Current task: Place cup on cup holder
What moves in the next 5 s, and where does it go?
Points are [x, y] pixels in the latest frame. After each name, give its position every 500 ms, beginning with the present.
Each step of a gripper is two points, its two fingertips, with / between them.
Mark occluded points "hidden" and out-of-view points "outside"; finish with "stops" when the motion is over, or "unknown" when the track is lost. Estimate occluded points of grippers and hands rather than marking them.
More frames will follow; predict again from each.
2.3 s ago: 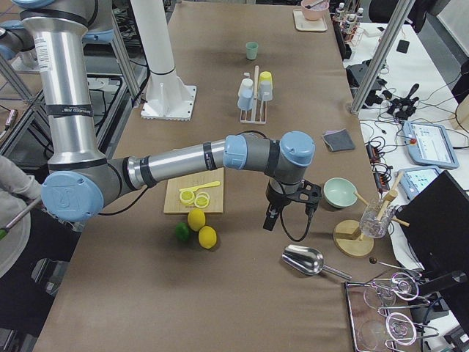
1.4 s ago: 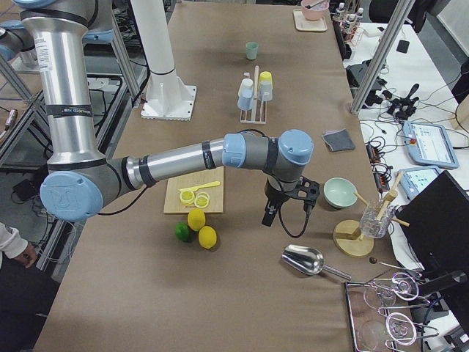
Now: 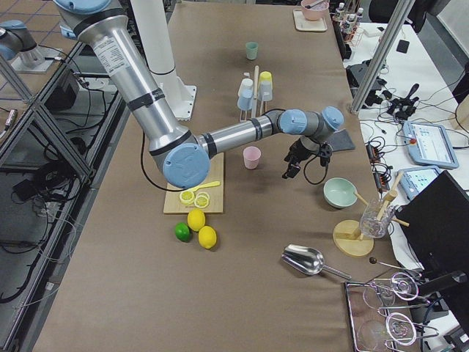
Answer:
pink cup: [251, 158] [251, 158] [251, 158] [251, 158] [251, 158] [251, 158] [251, 158] [251, 158] [253, 157] [263, 153] [273, 149]
right gripper: [285, 177]/[287, 160] [280, 171]/[282, 154] [276, 164]/[278, 148] [269, 165]/[271, 147] [263, 165]/[264, 147] [257, 166]/[258, 148] [254, 167]/[257, 149] [252, 167]/[255, 150] [252, 167]/[256, 151] [263, 163]/[265, 148] [273, 159]/[275, 144]
left gripper: outside outside outside outside outside [273, 44]/[273, 33] [266, 49]/[268, 38] [259, 53]/[260, 43] [253, 57]/[254, 46] [250, 58]/[252, 47] [247, 59]/[249, 47]

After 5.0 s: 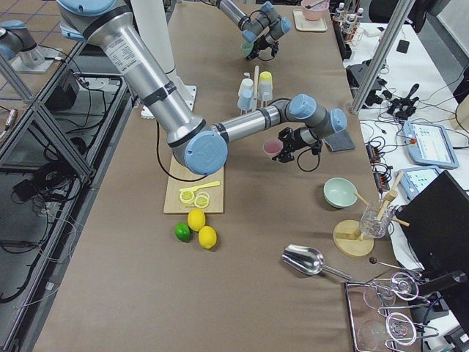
pink cup: [273, 149] [277, 137] [280, 126] [282, 116] [273, 116] [266, 115] [266, 109] [272, 102] [276, 95] [277, 87] [278, 80]
green cup: [248, 50] [264, 41] [280, 32] [296, 23] [309, 15] [314, 14] [303, 23] [280, 38] [265, 48] [260, 54] [254, 60]
right gripper: [274, 158]/[276, 144] [275, 143]/[280, 134] [276, 127]/[284, 124] [276, 113]/[286, 115] [266, 117]/[279, 117] [258, 117]/[274, 115] [258, 112]/[274, 108] [264, 106]/[281, 101] [268, 99]/[284, 94] [269, 91]/[285, 86] [270, 83]/[286, 78]
left gripper: [247, 59]/[249, 47] [265, 49]/[265, 38] [284, 39]/[282, 29] [301, 29]/[298, 20] [315, 18]/[311, 11] [321, 13]/[316, 8] [310, 20]/[305, 16] [285, 35]/[280, 29] [270, 45]/[266, 38] [264, 52]/[261, 44] [258, 58]/[257, 49]

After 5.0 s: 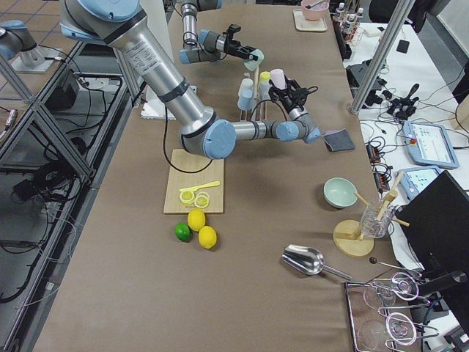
pink cup: [278, 79] [272, 80] [267, 84] [266, 95] [266, 100] [266, 100] [267, 100] hidden hidden hidden hidden
green cup: [254, 60] [254, 63] [253, 66] [250, 72] [249, 76] stops
right gripper: [270, 83]/[286, 78] [264, 84]/[280, 79] [261, 85]/[277, 79] [263, 84]/[280, 77] [271, 82]/[284, 76] [283, 80]/[288, 75] [301, 87]/[297, 83] [300, 105]/[297, 100] [288, 123]/[288, 119] [276, 141]/[280, 137] [269, 169]/[274, 164]
left gripper: [257, 59]/[256, 50] [258, 62]/[257, 53] [258, 64]/[258, 55] [258, 63]/[262, 56] [263, 58]/[268, 51] [273, 48]/[277, 40] [294, 33]/[296, 24] [306, 25]/[307, 15] [307, 23]/[308, 14] [308, 20]/[310, 12] [297, 21]/[298, 14]

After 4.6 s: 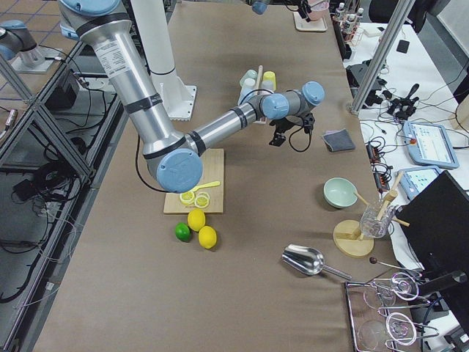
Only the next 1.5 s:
right gripper: [273, 145]/[278, 141] [268, 175]/[273, 170] [263, 205]/[267, 200] [259, 232]/[262, 226]
left gripper: [309, 20]/[310, 12] [293, 21]/[295, 15] [278, 23]/[280, 18] [265, 24]/[267, 21]

